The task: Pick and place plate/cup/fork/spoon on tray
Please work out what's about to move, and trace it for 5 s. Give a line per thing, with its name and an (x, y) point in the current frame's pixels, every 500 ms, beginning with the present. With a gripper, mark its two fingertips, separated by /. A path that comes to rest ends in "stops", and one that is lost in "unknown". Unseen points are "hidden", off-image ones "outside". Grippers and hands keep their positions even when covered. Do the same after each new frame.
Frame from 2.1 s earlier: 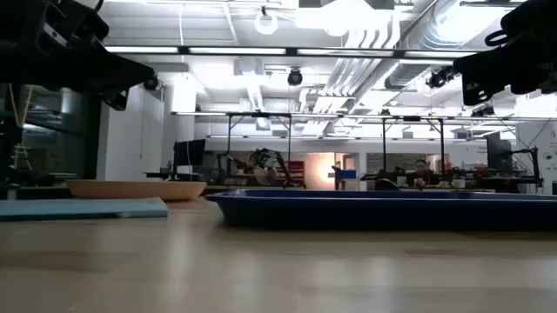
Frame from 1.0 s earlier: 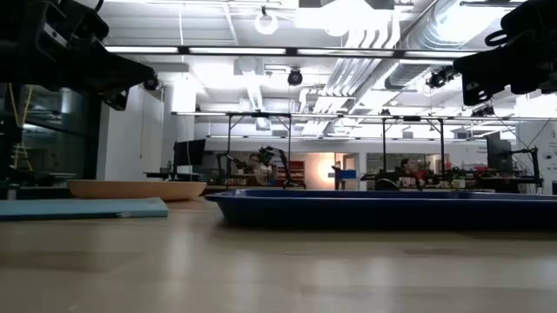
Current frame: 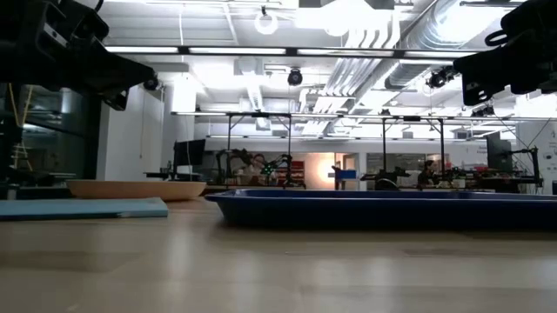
robot's right gripper: (457, 65)/(457, 65) (457, 65)/(457, 65) (457, 65)/(457, 65) (457, 65)/(457, 65) (459, 1)/(459, 1) outside outside outside outside outside outside

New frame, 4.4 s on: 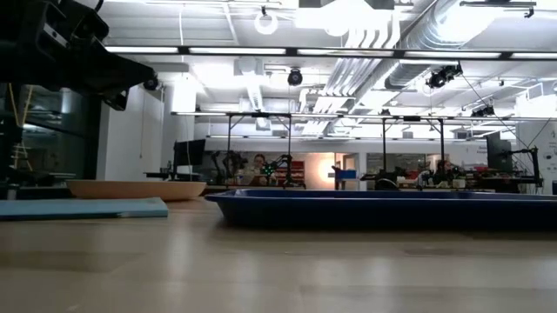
tan spoon: hidden hidden hidden hidden (527, 124) (538, 170) (514, 194) hidden hidden hidden hidden
robot's right gripper: outside outside outside outside (536, 119)/(529, 120) (531, 155)/(526, 157) (504, 191)/(498, 192) (505, 206)/(493, 207) (507, 204)/(481, 206) (477, 187)/(453, 186) (472, 164)/(471, 164)

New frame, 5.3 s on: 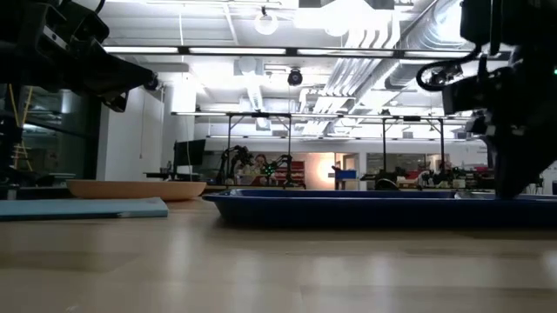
robot's right gripper: (504, 200)/(504, 200) (502, 203)/(502, 203) (518, 204)/(518, 204) (485, 186)/(485, 186) (509, 205)/(509, 205) (528, 204)/(528, 204) (513, 202)/(513, 202) (533, 210)/(533, 210) (507, 193)/(507, 193) (301, 101)/(303, 104) (216, 130)/(237, 143)

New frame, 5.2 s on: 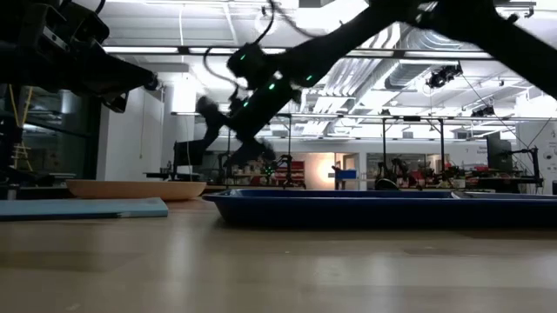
orange plate: (136, 190) (136, 189) (144, 178) (233, 138) (329, 102) (378, 134) (370, 164) (354, 183) (347, 186) (340, 190) (340, 190)
robot's right gripper: (200, 152)/(222, 167) (183, 182)/(205, 194) (203, 172)/(204, 172) (263, 109)/(263, 109) (363, 93)/(363, 93) (412, 145)/(412, 145) (409, 158)/(409, 158) (392, 179)/(392, 179) (383, 179)/(387, 181) (380, 133)/(394, 144) (388, 103)/(404, 114)

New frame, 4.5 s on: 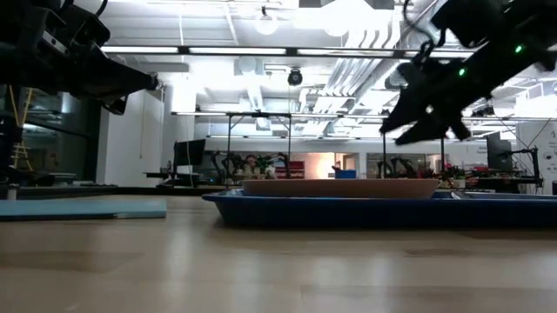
robot's left gripper: (153, 81)/(153, 81) (153, 81)/(153, 81) (153, 81)/(153, 81) (153, 81)/(153, 81) (153, 81)/(153, 81) (153, 81)/(153, 81) (153, 81)/(153, 81) (155, 21)/(155, 20) (147, 40)/(127, 15) outside outside
robot's right gripper: (380, 133)/(394, 144) (388, 103)/(404, 114) (384, 95)/(399, 106) (382, 90)/(395, 102) (392, 57)/(398, 72) (416, 43)/(417, 59) (431, 29)/(430, 48) stops

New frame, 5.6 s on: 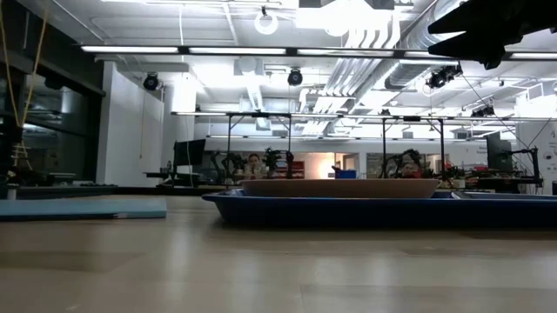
green fork: hidden hidden hidden hidden hidden (227, 56) (295, 56) (325, 51) (340, 45) (345, 43) (347, 42)
robot's left gripper: outside outside outside outside outside (188, 83)/(188, 83) (288, 44)/(288, 44) (332, 46)/(332, 46) (334, 47)/(334, 47) (325, 45)/(325, 45) (340, 52)/(340, 52)
robot's right gripper: (429, 29)/(428, 49) (428, 29)/(428, 49) (428, 30)/(428, 50) (428, 30)/(428, 50) (428, 30)/(428, 50) (421, 31)/(423, 54) (381, 43)/(386, 74) (353, 59)/(356, 94) (346, 50)/(346, 88) (349, 31)/(347, 69) (350, 31)/(348, 69)

